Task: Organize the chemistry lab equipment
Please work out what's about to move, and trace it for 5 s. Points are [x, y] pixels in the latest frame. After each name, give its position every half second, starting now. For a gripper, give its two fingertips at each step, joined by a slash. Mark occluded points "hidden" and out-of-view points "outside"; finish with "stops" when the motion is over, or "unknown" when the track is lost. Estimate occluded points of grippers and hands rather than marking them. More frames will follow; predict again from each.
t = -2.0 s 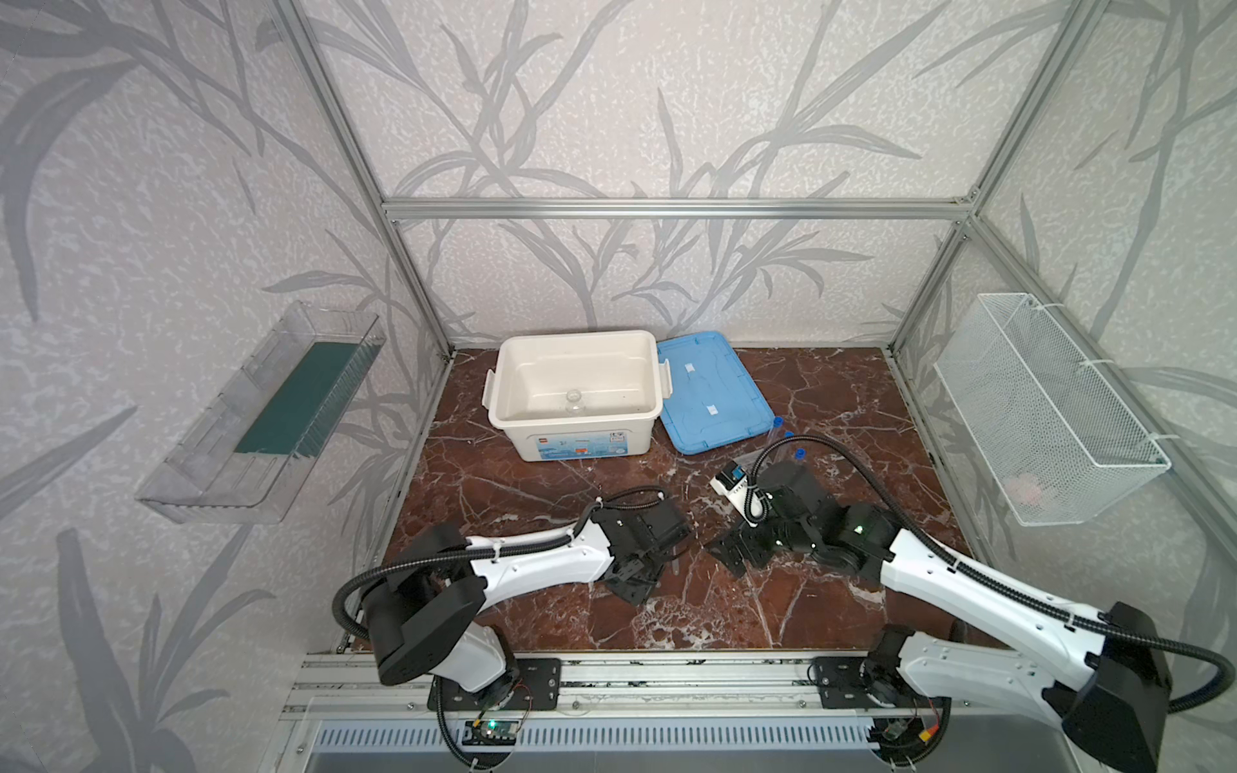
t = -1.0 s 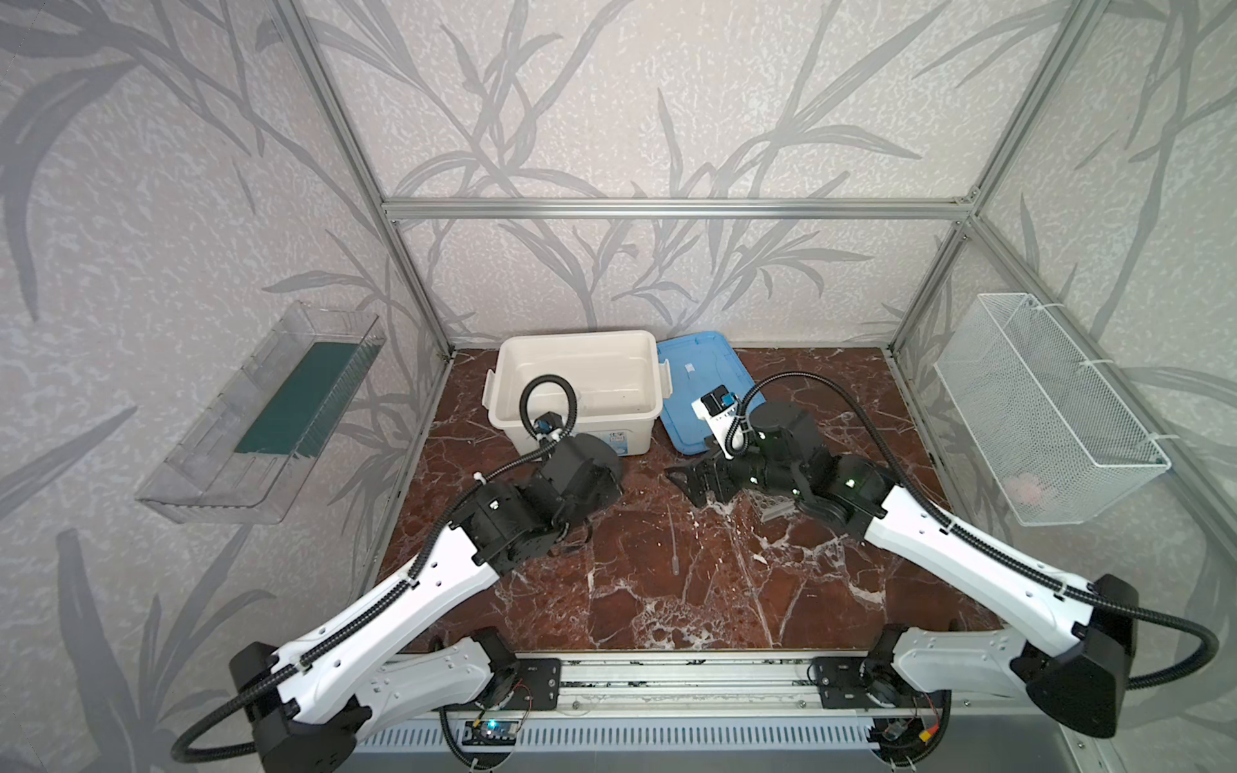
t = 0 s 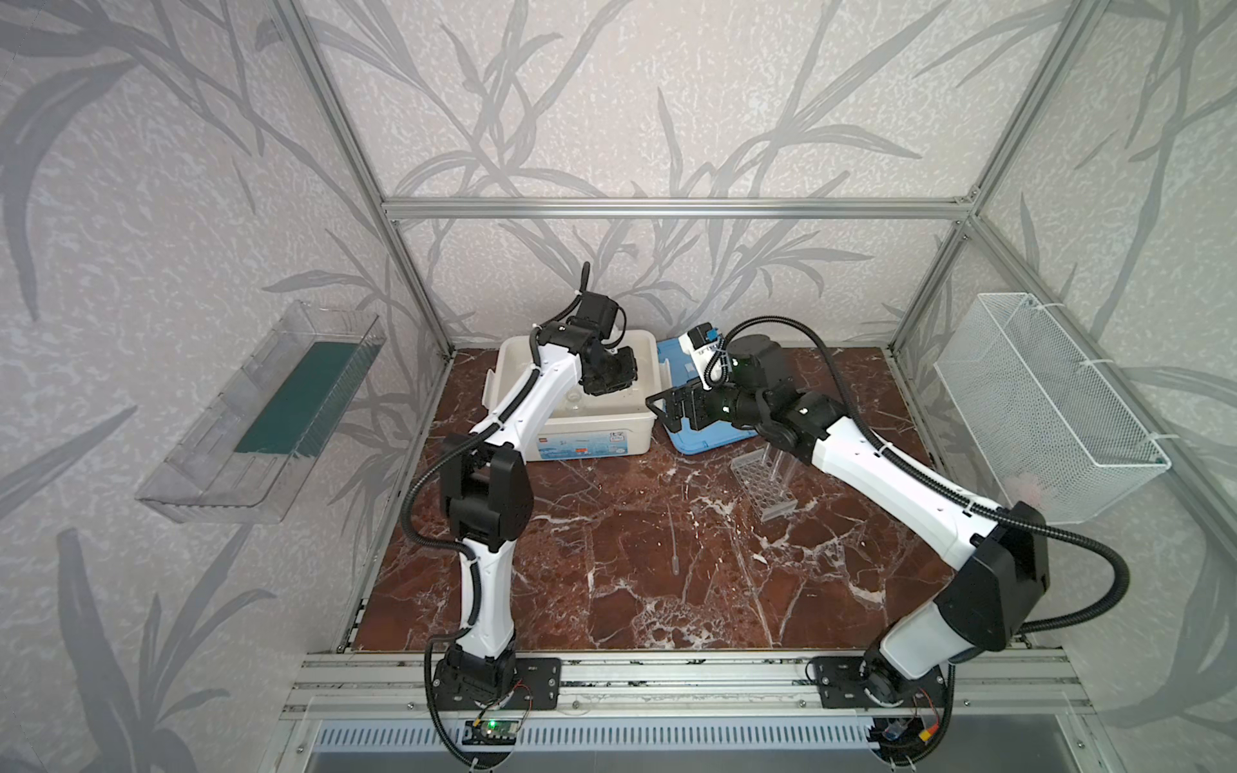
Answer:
robot's left gripper: [628, 383]/[632, 382] [636, 400]/[639, 400] [639, 425]/[642, 424] [637, 427]/[643, 425] [630, 429]/[643, 426] [622, 426]/[646, 421] [604, 398]/[647, 391] [599, 397]/[646, 389] [623, 495]/[671, 498] [661, 560]/[697, 559] [663, 565]/[687, 563]
robot's right gripper: [648, 401]/[687, 385] [643, 406]/[681, 390] [632, 412]/[670, 398] [632, 413]/[670, 399] [633, 412]/[672, 398] [636, 413]/[675, 398] [648, 402]/[689, 386] [683, 438]/[722, 415] [722, 521]/[758, 489] [731, 543]/[767, 513] [735, 556]/[773, 531]

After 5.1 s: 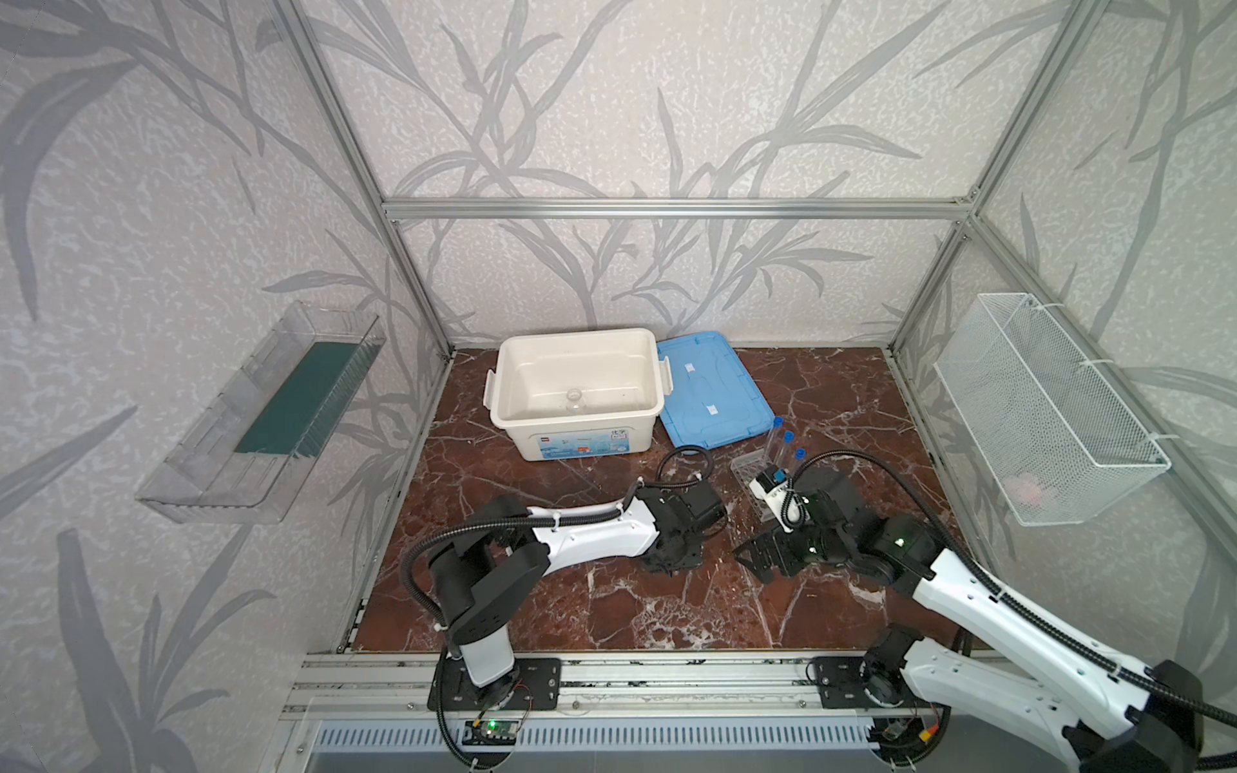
robot's left gripper: [665, 560]/[686, 558] [668, 559]/[681, 558] [669, 560]/[678, 560] [668, 557]/[674, 556] [661, 511]/[666, 511] [628, 422]/[633, 421] [619, 387]/[623, 386] [633, 385]/[637, 384] [637, 409]/[641, 408] [640, 419]/[647, 418] [633, 421]/[649, 417]
robot's right gripper: [735, 556]/[773, 531] [738, 553]/[777, 527] [740, 552]/[779, 527] [739, 551]/[779, 526] [727, 527]/[765, 503] [687, 454]/[725, 437] [657, 406]/[697, 394] [656, 401]/[695, 390] stops

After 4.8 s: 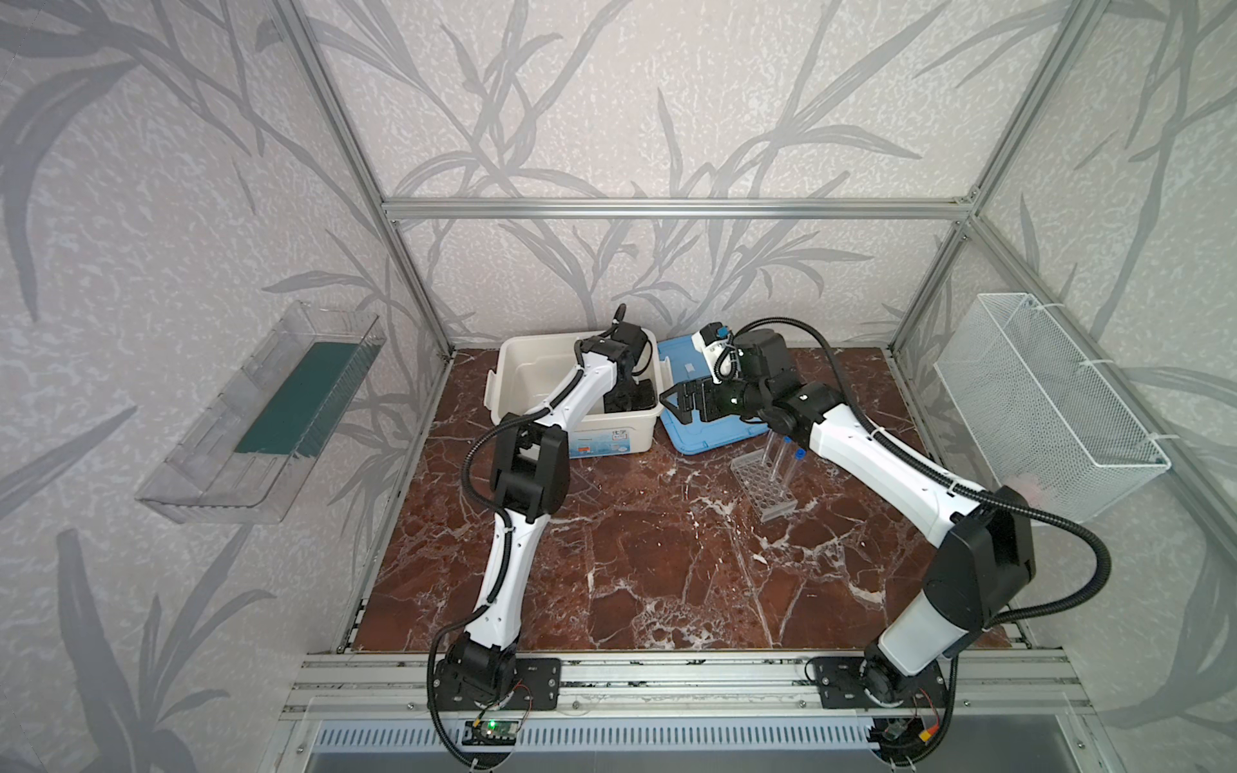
blue plastic lid: [711, 392] [711, 392] [711, 392] [711, 392] [711, 392] [711, 392] [711, 392] [714, 390] [722, 376] [732, 354] [742, 329]
robot's left gripper: [637, 421]/[650, 418] [621, 420]/[648, 415] [598, 386]/[644, 377] [625, 400]/[673, 392] [660, 442]/[705, 433] [683, 451]/[726, 441] stops
robot's right gripper: [662, 397]/[700, 387] [662, 398]/[701, 387] [674, 380]/[714, 369] [732, 372]/[774, 369] [760, 397]/[792, 401] [763, 408]/[783, 409] [765, 413]/[776, 413] [768, 415]/[770, 415] [783, 395]/[785, 395] [796, 385]/[798, 385] [812, 362]/[815, 361]

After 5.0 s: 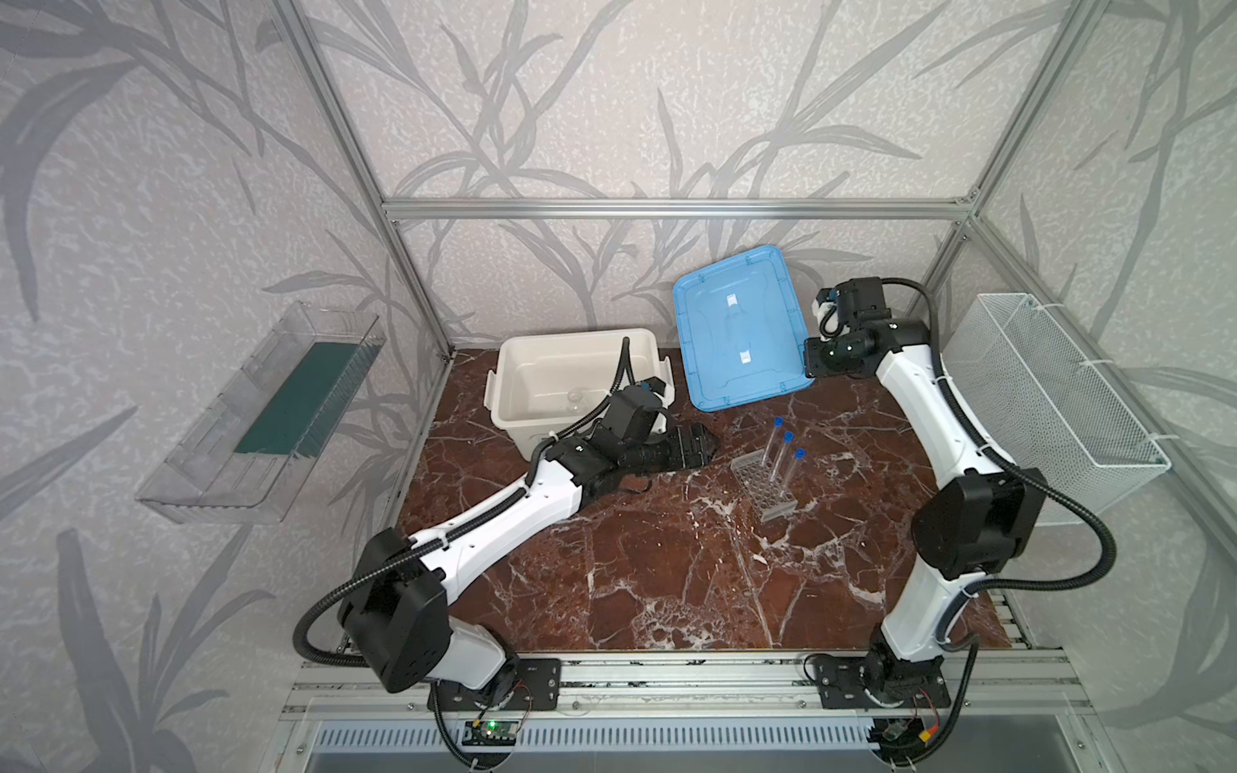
blue plastic lid: [742, 329] [745, 310] [736, 319] [729, 322] [706, 322] [692, 352] [698, 375] [705, 415] [708, 441] [703, 441] [692, 443]
robot's left gripper: [677, 451]/[719, 443] [655, 426]/[693, 419] [673, 398]/[695, 397] [676, 400]/[688, 399] [654, 411]/[661, 412] [604, 418]/[612, 420] [616, 447]/[623, 451] [625, 465]/[631, 471] [642, 486]/[648, 491] [635, 489]/[640, 493] [627, 492]/[633, 496]
robot's right gripper: [812, 362]/[815, 362] [825, 362]/[828, 362] [811, 387]/[813, 388] [802, 394]/[804, 394] [772, 383]/[811, 388] [779, 323]/[814, 334] [765, 333]/[793, 352] [753, 352]/[781, 375] [749, 383]/[763, 400] [748, 378]/[770, 402] [748, 386]/[760, 399]

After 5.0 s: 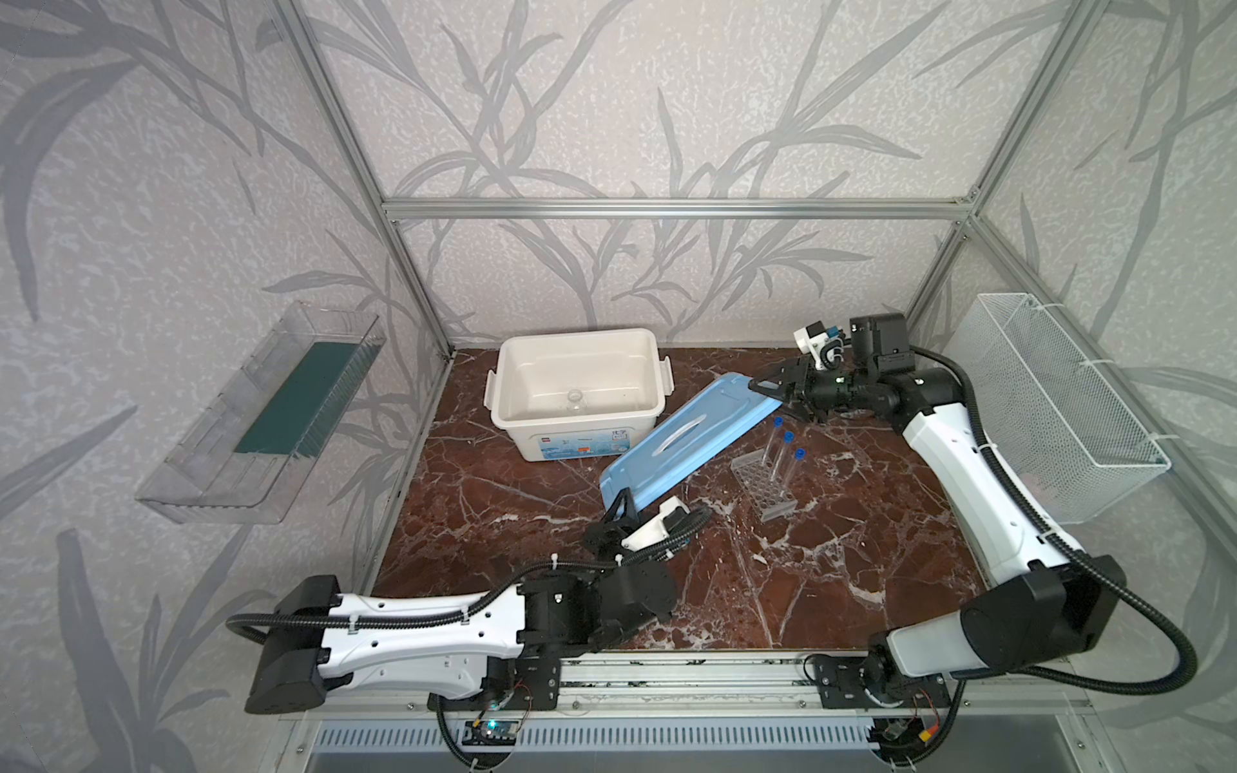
blue plastic lid: [692, 443] [688, 441] [696, 429] [718, 403] [717, 344] [640, 338] [615, 346] [598, 365] [587, 373] [581, 376] [576, 381]
robot's left gripper: [627, 492]/[633, 496] [641, 501]/[653, 513] [642, 498]/[667, 520] [639, 490]/[666, 509] [596, 410]/[629, 407] [522, 382]/[562, 363] [512, 387]/[551, 370] [503, 378]/[544, 365] [494, 384]/[535, 372] [486, 372]/[526, 363] [480, 372]/[520, 365]
robot's right gripper: [748, 386]/[760, 399] [750, 387]/[756, 396] [770, 381]/[775, 388] [793, 360]/[795, 366] [794, 318]/[794, 323] [705, 311]/[707, 316] [684, 323]/[686, 329] [668, 357]/[672, 368] [652, 369]/[664, 387] [634, 376]/[654, 395] [630, 388]/[666, 400]

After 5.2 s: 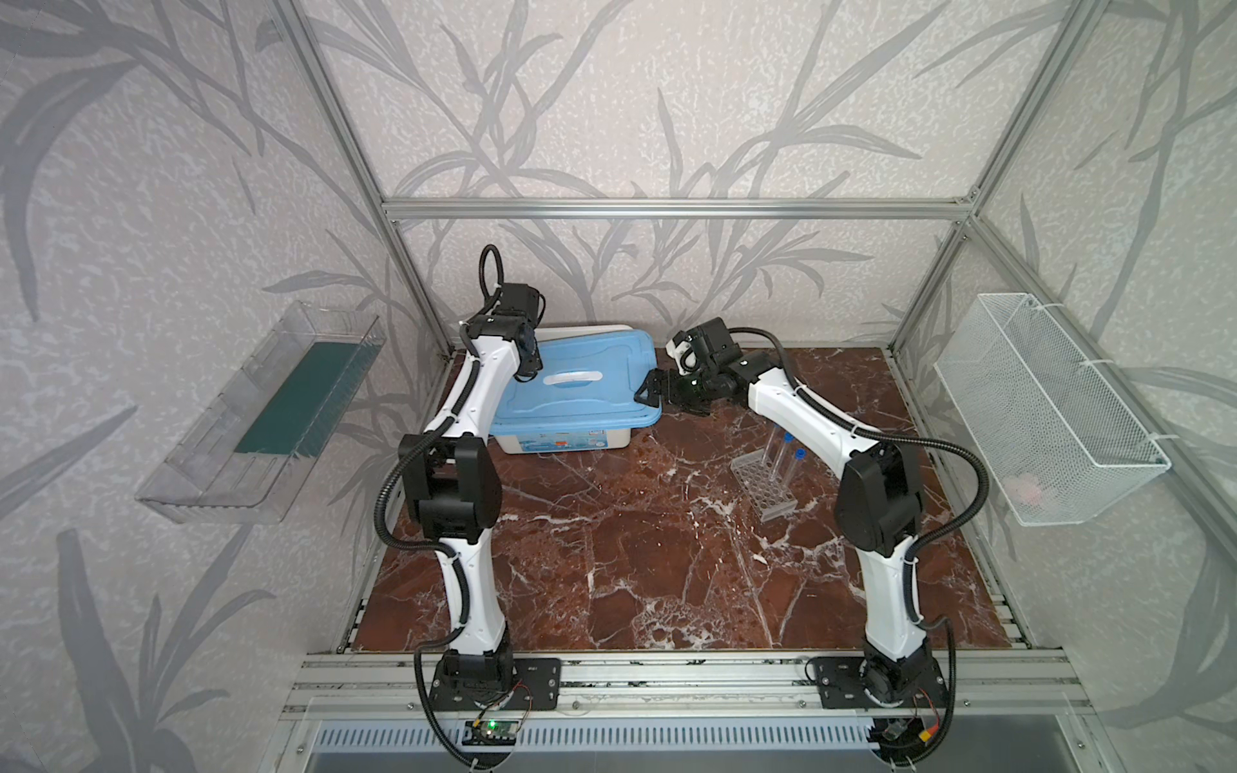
robot's right gripper: [635, 398]/[671, 406] [641, 415]/[679, 408] [630, 437]/[665, 418] [626, 430]/[658, 411] [612, 409]/[643, 393] [601, 401]/[632, 387] [587, 389]/[617, 381] [579, 383]/[616, 374] [627, 402]/[666, 375] [626, 435]/[657, 408] [612, 426]/[640, 401]

